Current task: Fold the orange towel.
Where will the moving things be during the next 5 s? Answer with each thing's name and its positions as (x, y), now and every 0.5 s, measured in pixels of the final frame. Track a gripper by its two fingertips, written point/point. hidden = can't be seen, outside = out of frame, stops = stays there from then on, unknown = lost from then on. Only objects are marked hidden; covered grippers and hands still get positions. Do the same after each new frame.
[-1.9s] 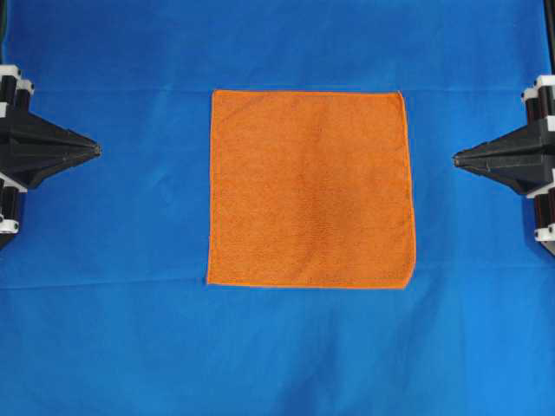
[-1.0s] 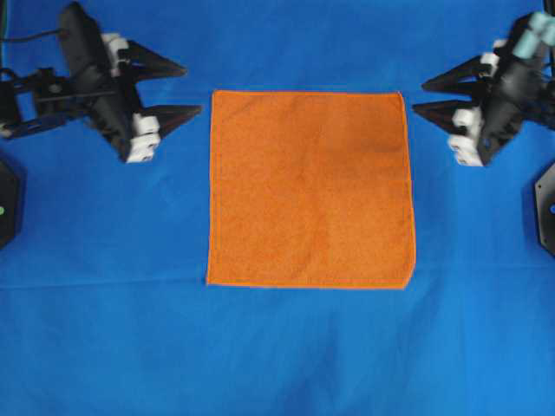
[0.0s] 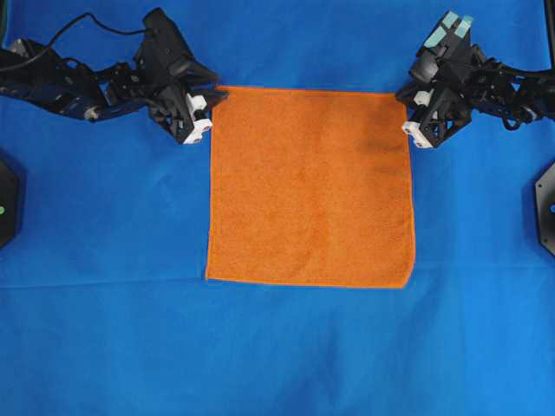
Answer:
orange towel: (310, 188) (309, 184) (308, 183) (309, 195) (308, 217) (308, 235) (308, 235) (307, 236) (307, 236) (307, 234) (306, 230)
robot's left gripper: (218, 85)/(224, 97) (216, 95)/(218, 98) (217, 82)/(218, 85) (218, 137)/(218, 141) (215, 238)/(215, 242) (212, 264)/(211, 268) (213, 238)/(210, 282) (214, 202)/(215, 243) (219, 181)/(222, 219) (220, 178)/(224, 215) (219, 196)/(219, 200)
robot's right gripper: (394, 101)/(402, 89) (396, 100)/(405, 88) (403, 87)/(412, 74) (407, 130)/(414, 116) (416, 222)/(419, 207) (408, 253)/(411, 238) (399, 280)/(407, 233) (398, 245)/(406, 198) (393, 216)/(406, 173) (389, 219)/(403, 178) (394, 204)/(398, 190)

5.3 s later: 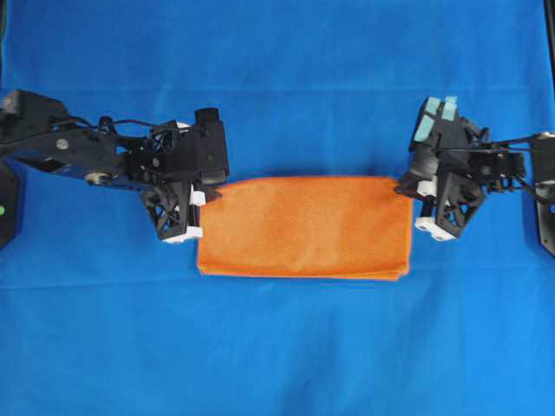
orange towel: (305, 227) (310, 186) (332, 170) (338, 150) (359, 148) (369, 159) (352, 171) (335, 179) (326, 179) (318, 179) (314, 179)
robot's left gripper: (217, 192)/(217, 197) (212, 174)/(213, 179) (251, 214)/(251, 219) (330, 239)/(330, 244) (364, 241)/(363, 247) (426, 250)/(426, 255) (343, 257)/(343, 262) (313, 263)/(313, 269) (309, 249)/(309, 294) (273, 236)/(273, 285) (227, 171)/(229, 221)
robot's right gripper: (396, 194)/(401, 179) (415, 171)/(420, 154) (409, 111)/(417, 95) (356, 38)/(365, 22) (350, 33)/(359, 17) (391, 41)/(400, 25) (328, 67)/(335, 51) (310, 78)/(316, 62) (303, 95)/(319, 47) (317, 91)/(334, 42) (383, 129)/(398, 76)

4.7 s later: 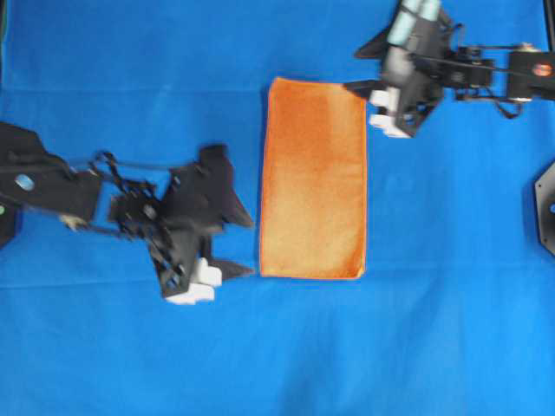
orange towel: (314, 179) (314, 179) (314, 179) (314, 179) (314, 179) (314, 178) (314, 178) (311, 170) (309, 183) (309, 202) (309, 212)
robot's left gripper: (253, 224)/(252, 274) (198, 140)/(200, 192) (165, 131)/(167, 183) (222, 103)/(231, 152) (266, 76)/(282, 115) (270, 71)/(282, 100) (279, 92)/(280, 96) (279, 69)/(281, 73) (273, 96)/(274, 101) (265, 186)/(265, 191) (262, 228)/(262, 233)
robot's right gripper: (342, 96)/(360, 45) (410, 151)/(421, 96) (421, 171)/(428, 118) (397, 131)/(414, 83) (354, 114)/(372, 74) (348, 112)/(364, 78) (351, 110)/(357, 96) (358, 92)/(365, 77) (358, 112)/(365, 96) (357, 200)/(360, 182) (351, 243)/(354, 226)

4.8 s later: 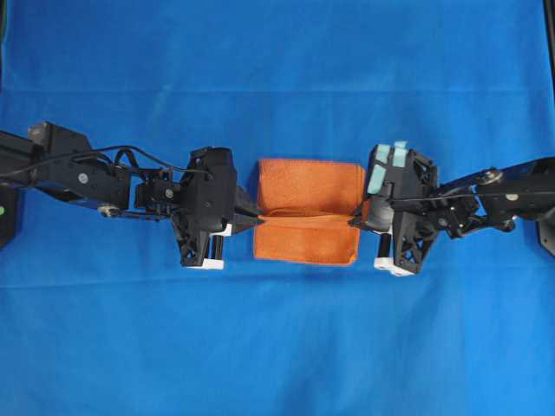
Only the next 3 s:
robot's left gripper: (263, 217)/(262, 221) (263, 226)/(262, 234) (262, 206)/(259, 246) (216, 192)/(209, 239) (117, 165)/(110, 216) (87, 156)/(83, 204) (87, 152)/(84, 200)
robot's right gripper: (356, 231)/(359, 213) (347, 246)/(350, 229) (344, 270)/(350, 221) (380, 240)/(387, 184) (449, 215)/(452, 156) (471, 198)/(476, 143) (469, 189)/(475, 136)

